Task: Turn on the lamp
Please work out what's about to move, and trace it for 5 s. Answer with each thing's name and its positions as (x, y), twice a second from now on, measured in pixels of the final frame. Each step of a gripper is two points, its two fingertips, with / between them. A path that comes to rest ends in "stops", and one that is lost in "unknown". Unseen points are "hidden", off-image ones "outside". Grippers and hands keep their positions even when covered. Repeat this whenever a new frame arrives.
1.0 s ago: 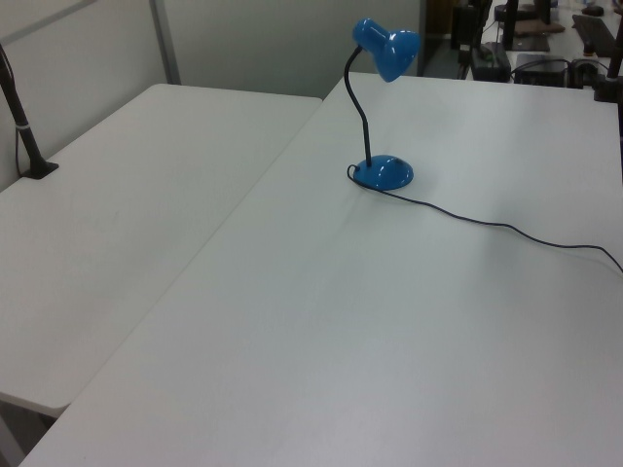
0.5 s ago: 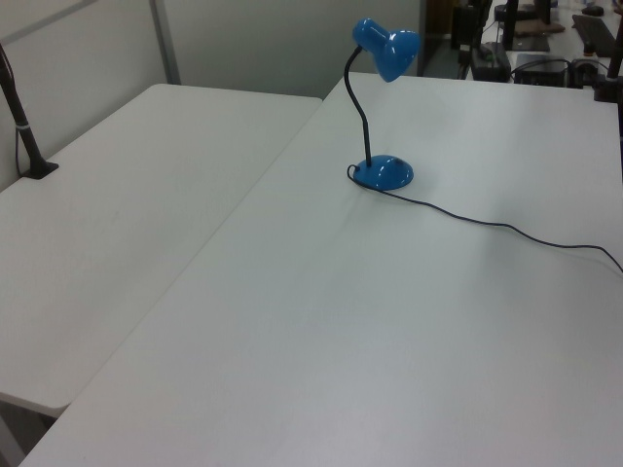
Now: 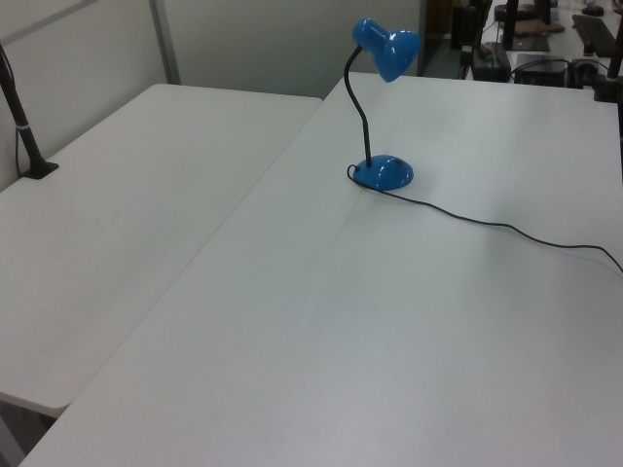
gripper: (474, 49)/(467, 64) (478, 60)/(486, 75) (443, 107)/(444, 115) (419, 133)/(419, 133) (405, 151)/(405, 151) (400, 158)/(400, 158) (397, 159)/(397, 159) (396, 159)/(396, 160) (396, 159)/(396, 160) (403, 152)/(403, 152) (462, 134)/(462, 134)

